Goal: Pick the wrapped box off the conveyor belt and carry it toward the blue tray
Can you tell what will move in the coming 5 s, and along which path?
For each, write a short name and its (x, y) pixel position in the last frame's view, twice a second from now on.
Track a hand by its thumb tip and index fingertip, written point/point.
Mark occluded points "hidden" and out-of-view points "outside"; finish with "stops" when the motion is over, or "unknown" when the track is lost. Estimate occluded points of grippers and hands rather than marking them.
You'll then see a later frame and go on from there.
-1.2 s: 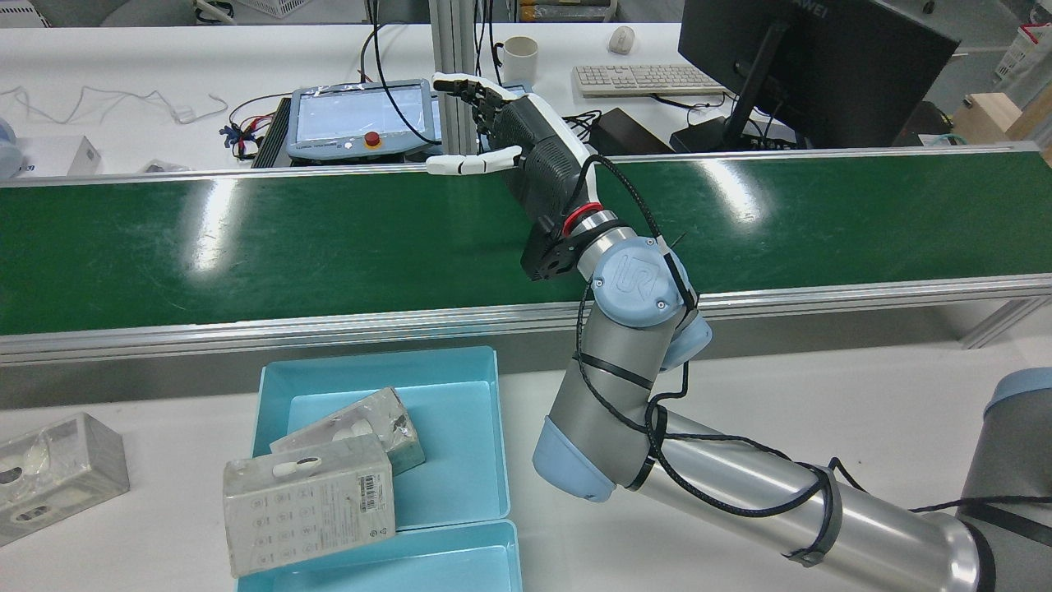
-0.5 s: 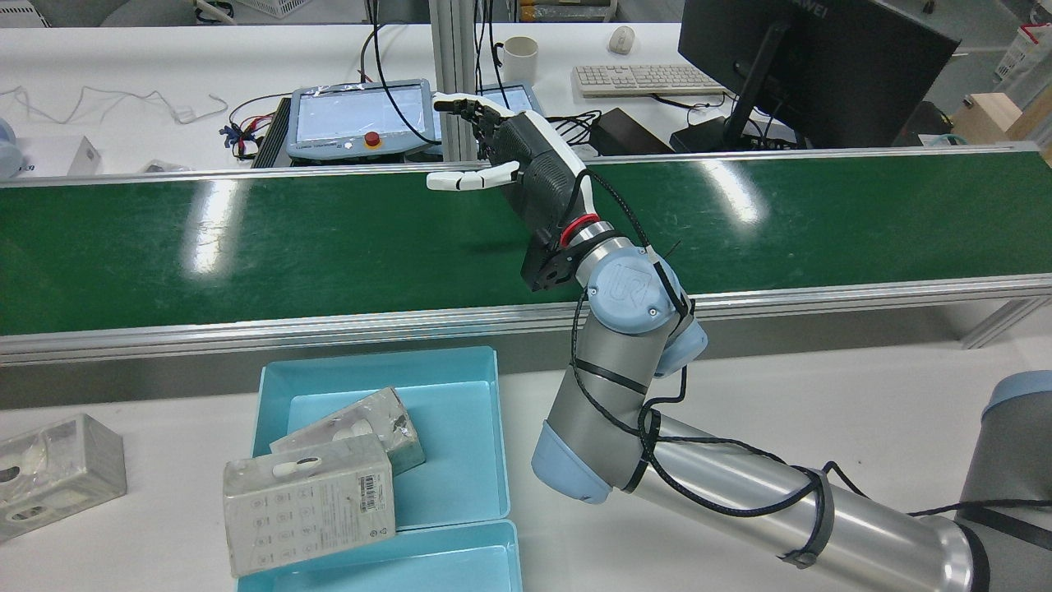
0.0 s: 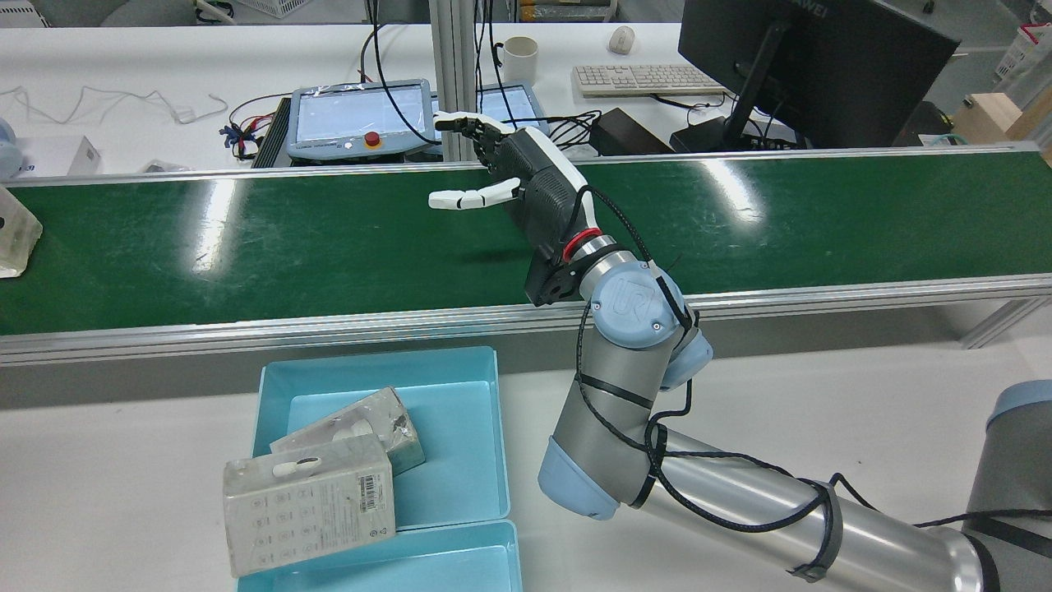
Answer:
white plastic-wrapped box: (0, 214) (22, 209) (60, 206) (103, 204) (150, 201) (197, 198) (247, 196) (294, 194) (344, 192) (393, 191) (432, 187)
robot hand: (431, 201)/(436, 118) (464, 180)/(471, 98) (493, 169)/(499, 90) (470, 164)/(477, 89) (438, 179)/(446, 101) (422, 204)/(432, 122) (421, 211)/(429, 130) (418, 209)/(427, 128) (416, 213)/(423, 130) (414, 217)/(419, 132) (418, 215)/(436, 143)

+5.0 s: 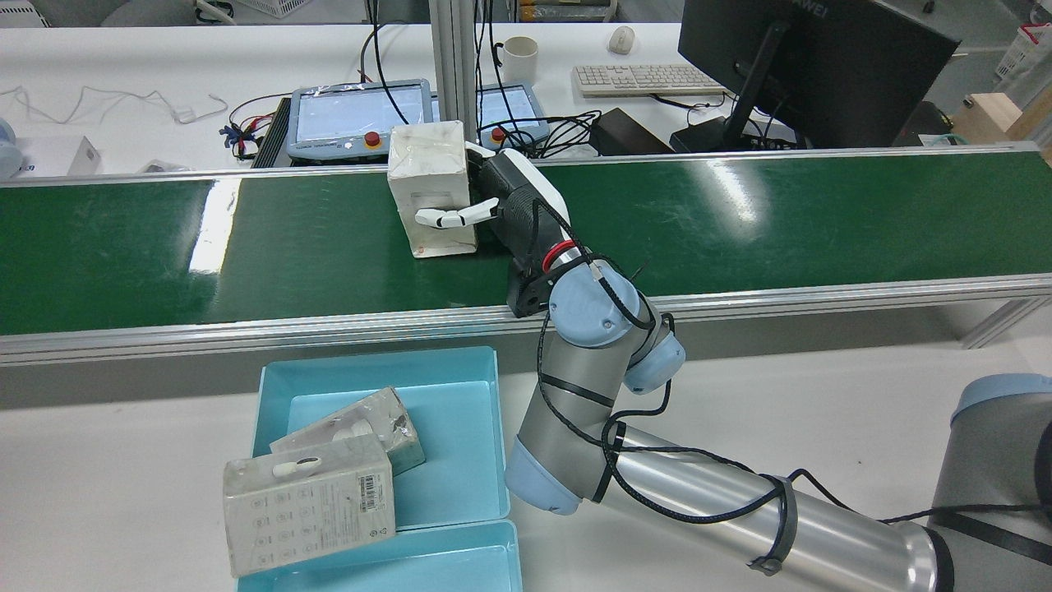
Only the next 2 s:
white plastic-wrapped box: (432, 187) (426, 197) (410, 227) (373, 289) (314, 332)
robot hand: (418, 215)/(436, 143) (422, 235)/(431, 145) (465, 254)/(419, 165) (427, 318)/(381, 225) (334, 372)/(329, 276)

